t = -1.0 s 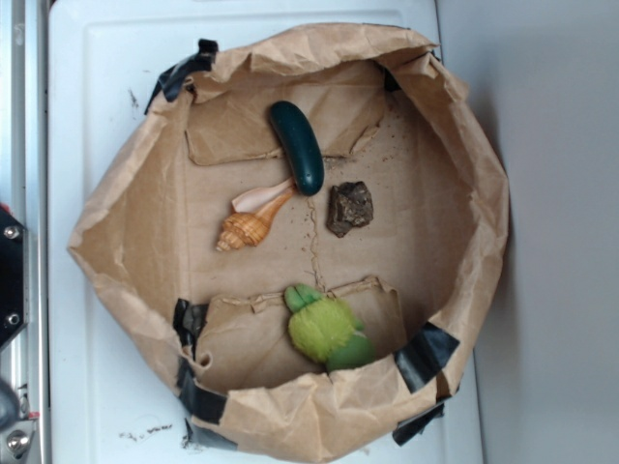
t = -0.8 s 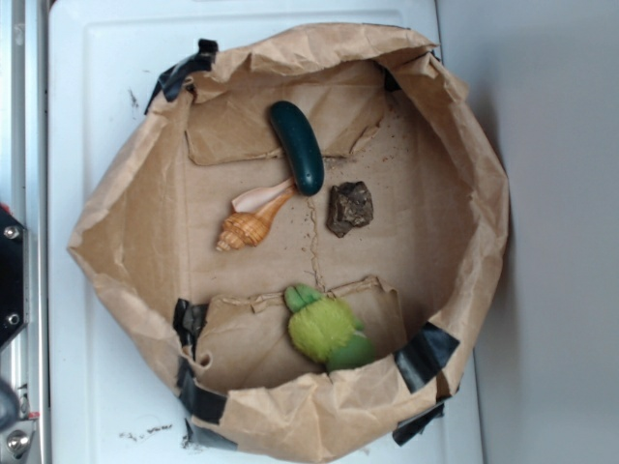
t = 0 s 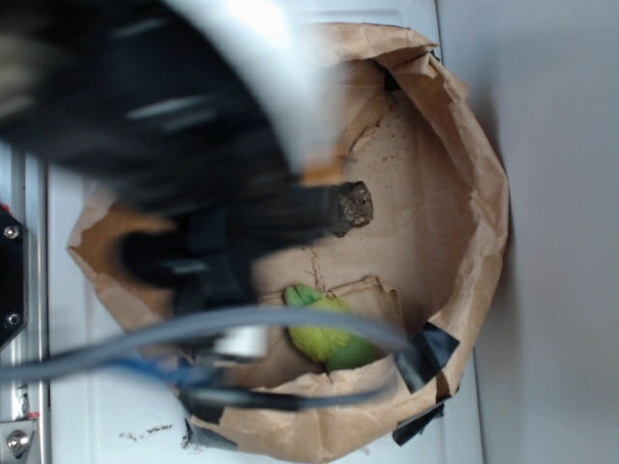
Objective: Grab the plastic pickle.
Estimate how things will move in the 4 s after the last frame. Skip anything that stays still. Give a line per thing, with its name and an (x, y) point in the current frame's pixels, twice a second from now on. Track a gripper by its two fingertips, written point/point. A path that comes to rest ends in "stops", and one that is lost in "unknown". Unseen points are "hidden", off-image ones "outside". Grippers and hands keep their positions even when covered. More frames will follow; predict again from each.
black robot gripper: (184, 213)/(290, 215) (252, 201)/(359, 203) (334, 198)/(418, 220) (299, 165)/(374, 187) (276, 136)/(345, 156) (272, 123)/(336, 138) (278, 137)/(329, 147) (281, 135)/(326, 145) (283, 133)/(323, 142)

